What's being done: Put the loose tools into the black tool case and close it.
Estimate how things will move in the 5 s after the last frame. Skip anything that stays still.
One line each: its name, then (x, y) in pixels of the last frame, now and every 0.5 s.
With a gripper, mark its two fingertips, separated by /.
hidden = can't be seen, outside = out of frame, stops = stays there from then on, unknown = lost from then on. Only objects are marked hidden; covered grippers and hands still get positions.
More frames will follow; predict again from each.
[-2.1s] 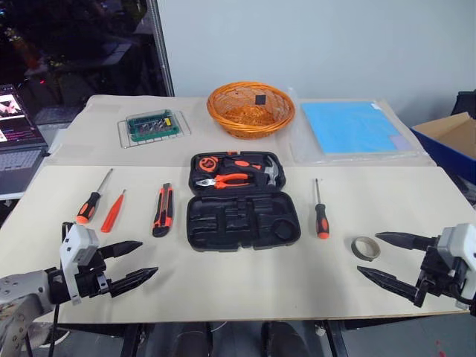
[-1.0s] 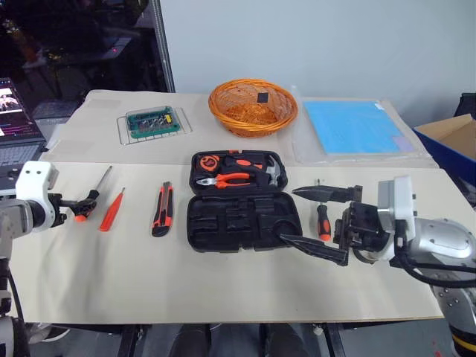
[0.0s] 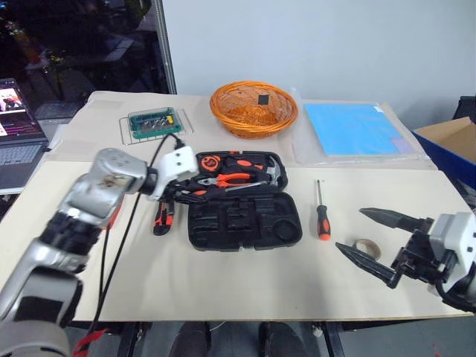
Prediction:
black and orange screwdriver: (225, 190) (228, 198) (229, 199) (230, 200) (231, 201) (233, 202) (231, 203) (229, 202) stops
black and orange screwdriver: (322, 213) (323, 213) (325, 215) (324, 215) (324, 216) (325, 217) (324, 215) (323, 214) (312, 213) (280, 211) (249, 208)
left gripper: (206, 187)/(207, 200) (210, 194)/(207, 203) (216, 189)/(212, 199) (225, 193)/(222, 200) (231, 187)/(229, 193) (232, 192)/(230, 198) (241, 196)/(243, 210) (244, 200)/(249, 228) (227, 209)/(237, 244) (199, 210)/(212, 242) (170, 211)/(188, 239)
right gripper: (359, 210)/(335, 244) (357, 207)/(331, 243) (350, 205)/(325, 241) (349, 200)/(322, 234) (354, 198)/(326, 227) (362, 199)/(331, 226) (364, 208)/(332, 227) (347, 217)/(326, 225) (320, 218)/(310, 222) (293, 212)/(288, 217) (266, 205)/(266, 213)

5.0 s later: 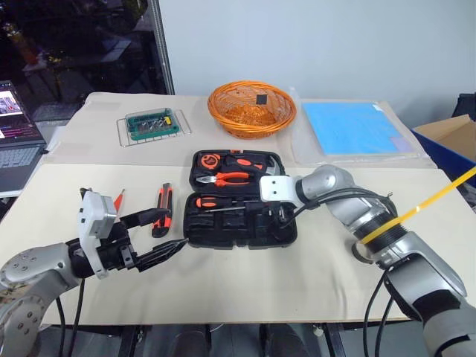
black and orange screwdriver: (249, 208) (251, 211) (252, 214) (253, 215) stops
orange voltage tester pen: (113, 211) (113, 212) (113, 212) (113, 212) (113, 211) (128, 202) (167, 196) (207, 212) (221, 219) stops
left gripper: (170, 211)/(188, 239) (168, 212)/(188, 239) (165, 212)/(186, 237) (145, 210)/(169, 227) (115, 212)/(136, 215) (124, 208)/(134, 208) (162, 197)/(167, 202) (198, 208)/(200, 217) (210, 211)/(211, 224) (213, 210)/(212, 222) (221, 214)/(221, 219)
right gripper: (266, 205)/(266, 213) (265, 208)/(265, 215) (263, 211)/(262, 217) (260, 202)/(257, 211) (261, 188)/(256, 214) (269, 197)/(262, 239) (287, 204)/(277, 247) (314, 217)/(301, 260) (323, 223)/(309, 265) (318, 222)/(304, 264) (320, 222)/(305, 262)

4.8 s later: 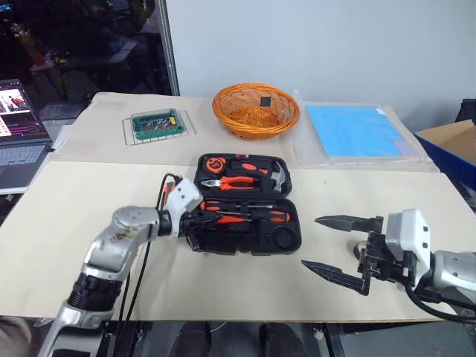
black plastic tool case: (243, 205) (244, 206) (246, 207) (244, 207) (245, 207) (246, 207) (247, 207) (246, 207) (253, 210) stops
black and orange screwdriver: (231, 206) (233, 207) (234, 208) (232, 208) (233, 208) (235, 208) (235, 208) (234, 208) (240, 212) stops
black and orange screwdriver: (256, 215) (257, 216) (258, 217) (256, 217) (257, 217) (258, 217) (259, 217) (258, 217) (265, 220) stops
orange voltage tester pen: (222, 219) (223, 221) (224, 222) (222, 222) (223, 222) (224, 222) (225, 222) (224, 222) (232, 227) stops
orange and black utility knife: (166, 210) (168, 210) (170, 210) (168, 211) (171, 210) (191, 212) (235, 217) (228, 237) (243, 241) (247, 244) (246, 246)
left gripper: (219, 214)/(219, 219) (224, 215)/(223, 219) (228, 215)/(226, 219) (200, 197)/(210, 204) (173, 206)/(190, 209) (184, 221)/(195, 223) (220, 226)/(228, 234) (211, 234)/(214, 248) (225, 239)/(229, 253) (235, 225)/(239, 256) (238, 234)/(238, 244)
right gripper: (315, 220)/(301, 261) (329, 225)/(312, 263) (343, 229)/(322, 265) (343, 221)/(322, 259) (326, 204)/(310, 245) (321, 202)/(310, 245) (338, 219)/(329, 261) (356, 230)/(347, 275) (357, 224)/(347, 270) (354, 225)/(344, 270) (351, 225)/(341, 270)

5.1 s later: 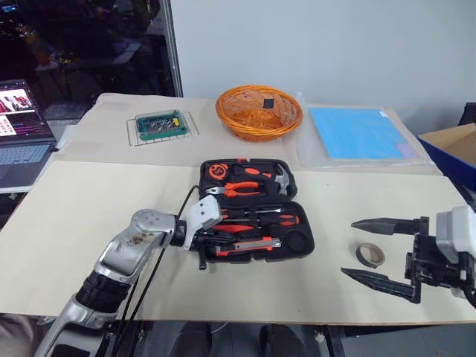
black plastic tool case: (253, 210) (252, 211) (252, 211) (253, 211) (251, 211) (252, 211) (251, 211) (250, 210) (246, 210) (244, 207) (245, 191)
black and orange screwdriver: (240, 213) (240, 213) (239, 213) (240, 213) (239, 213) (239, 213) (237, 212) (237, 212) (233, 212) (230, 209) (232, 198)
black and orange screwdriver: (265, 220) (264, 220) (264, 220) (265, 221) (263, 220) (265, 220) (263, 220) (262, 219) (258, 218) (256, 215) (257, 206)
orange voltage tester pen: (232, 228) (231, 229) (231, 229) (232, 230) (230, 230) (231, 230) (229, 229) (228, 229) (224, 229) (222, 225) (223, 213)
orange and black utility knife: (246, 247) (246, 248) (245, 249) (246, 250) (244, 248) (245, 248) (243, 247) (242, 247) (238, 246) (236, 242) (235, 230)
roll of black tape: (370, 256) (370, 255) (369, 255) (371, 257) (367, 248) (302, 235) (298, 239) (295, 241) (291, 240) (288, 237) (286, 228)
left gripper: (238, 237)/(238, 241) (247, 227)/(248, 243) (256, 216)/(259, 244) (263, 211)/(266, 245) (251, 216)/(253, 252) (215, 231)/(219, 264) (207, 222)/(214, 251) (199, 198)/(210, 216) (206, 176)/(207, 183) (202, 176)/(203, 182) (201, 161)/(201, 168)
right gripper: (351, 225)/(341, 269) (360, 235)/(347, 266) (369, 246)/(354, 263) (370, 251)/(359, 259) (366, 248)/(359, 253) (302, 235)/(297, 242) (292, 223)/(287, 232) (283, 197)/(280, 206) (283, 175)/(284, 181) (282, 173)/(282, 178) (289, 164)/(290, 169)

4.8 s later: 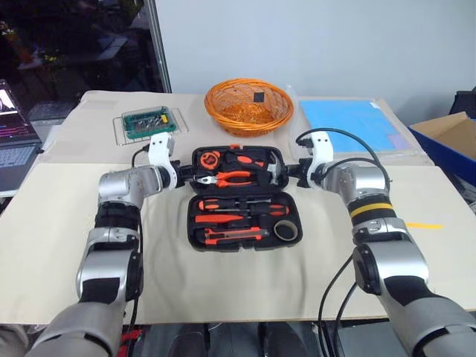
black plastic tool case: (243, 199) (248, 178) (249, 202) (249, 226) (248, 250) (245, 255) (239, 246) (230, 228) (226, 213) (221, 190) (220, 179)
black and orange screwdriver: (230, 203) (235, 191) (239, 207) (242, 222) hidden hidden hidden hidden hidden hidden hidden
black and orange screwdriver: (255, 210) (259, 200) (261, 221) (263, 241) hidden hidden hidden hidden hidden hidden hidden
orange voltage tester pen: (222, 219) (225, 205) (225, 213) (225, 221) hidden hidden hidden hidden hidden hidden hidden
orange and black utility knife: (235, 235) (236, 222) (230, 232) (225, 241) hidden hidden hidden hidden hidden hidden hidden
roll of black tape: (286, 231) (286, 223) (280, 246) (274, 269) hidden hidden hidden hidden hidden hidden hidden
left gripper: (199, 170)/(200, 176) (202, 149)/(203, 155) (190, 166)/(192, 176) (177, 183)/(182, 198) (167, 197)/(173, 215) (172, 228)/(167, 263) (177, 240)/(169, 280) (180, 239)/(176, 277) (179, 236)/(177, 274) (187, 209)/(195, 241) (200, 192)/(212, 219)
right gripper: (283, 168)/(283, 173) (299, 158)/(300, 164) (304, 197)/(304, 204) (309, 237)/(308, 244) (308, 280)/(308, 295) (295, 296)/(294, 303) (289, 292)/(288, 297) (288, 277)/(287, 280) (269, 244)/(267, 249) (255, 198)/(253, 203) (254, 183)/(242, 192)

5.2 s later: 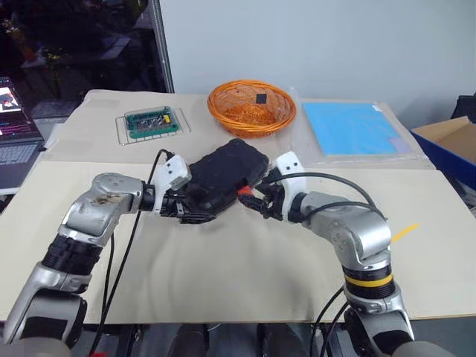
right gripper: (257, 185)/(238, 196) (252, 183)/(238, 197) (247, 181)/(238, 198) (243, 180)/(236, 197) (239, 179)/(232, 194) (242, 181)/(234, 193) (243, 185)/(238, 193) (244, 189)/(241, 193) (244, 191)/(241, 195) (240, 185)/(237, 189) (237, 184)/(235, 188)

